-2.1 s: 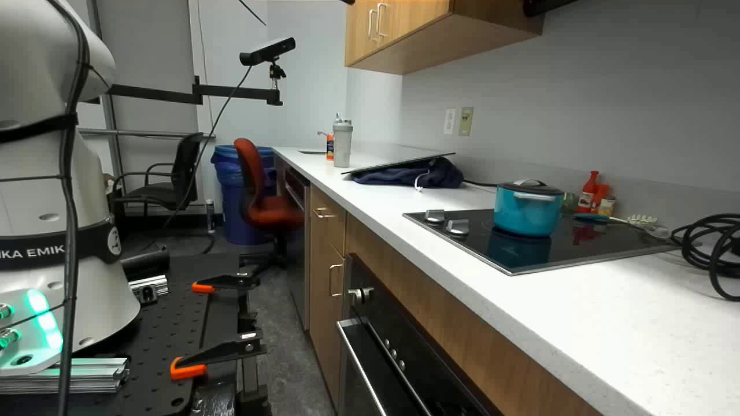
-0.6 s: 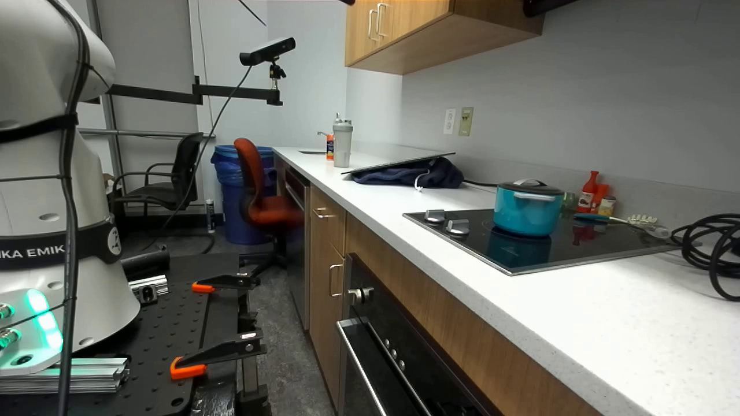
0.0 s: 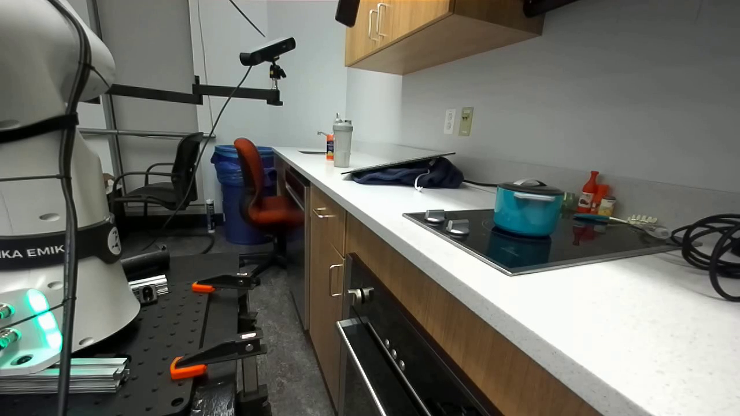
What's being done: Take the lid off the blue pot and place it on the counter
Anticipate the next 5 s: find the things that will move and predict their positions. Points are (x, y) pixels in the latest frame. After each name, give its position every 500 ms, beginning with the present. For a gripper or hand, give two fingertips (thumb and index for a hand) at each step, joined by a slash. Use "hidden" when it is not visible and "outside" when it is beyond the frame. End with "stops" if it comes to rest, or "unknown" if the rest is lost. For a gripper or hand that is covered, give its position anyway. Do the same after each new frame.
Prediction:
human hand: outside outside outside outside outside (77, 105)/(94, 108) (95, 99)/(120, 98) (109, 110)/(134, 107) (111, 117)/(139, 115) (112, 124)/(144, 123) (112, 129)/(145, 130)
gripper: outside/(347, 22) (389, 59)/(349, 75) (411, 105)/(368, 112) (438, 130)/(397, 130) (464, 136)/(423, 137) (476, 144)/(439, 145) (494, 147)/(460, 146) (512, 151)/(479, 151) (529, 152)/(496, 154) (540, 160)/(506, 161) (545, 170)/(512, 170)

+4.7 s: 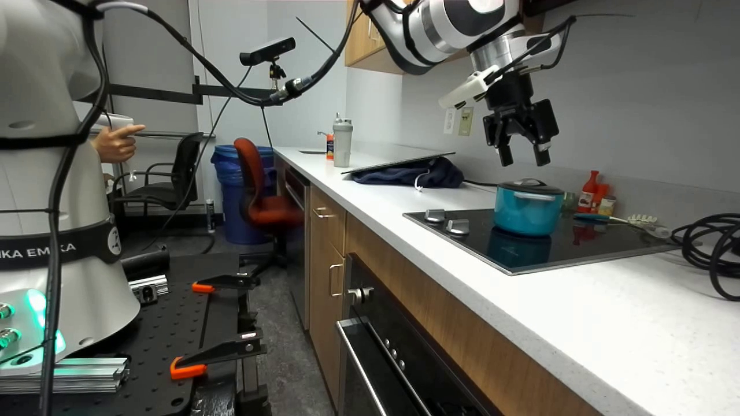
dark glass pot lid: (531, 187) (531, 187) (532, 188) (534, 188) (538, 186) (562, 182) (592, 185) (610, 198) (616, 214) (625, 232) (635, 284)
human hand: (112, 127)/(146, 127) (112, 131)/(145, 132) (112, 132)/(145, 135) (112, 130)/(142, 132) (108, 122)/(130, 123) (102, 118)/(119, 124) outside outside outside outside outside
gripper: (543, 164)/(510, 165) (546, 175)/(513, 175) (547, 182)/(525, 181) (542, 182)/(537, 182) (546, 179)/(541, 179) (569, 175)/(564, 175) (603, 175)/(596, 175) (618, 189)/(611, 189) (625, 204)/(618, 204) (630, 221)/(623, 220) (634, 224)/(615, 222)

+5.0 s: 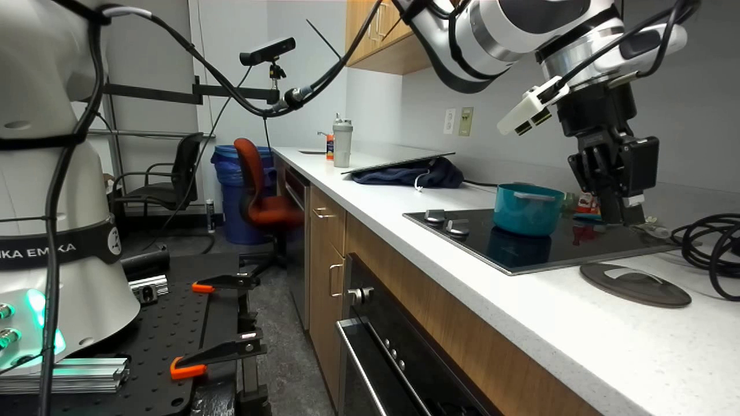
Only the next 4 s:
gripper: (634, 224)/(615, 222) (646, 217)/(603, 213) (636, 203)/(593, 201) (599, 184)/(562, 183) (567, 173)/(533, 174) (535, 164)/(504, 167) (502, 169)/(473, 171) (477, 164)/(452, 166) (462, 145)/(438, 151)

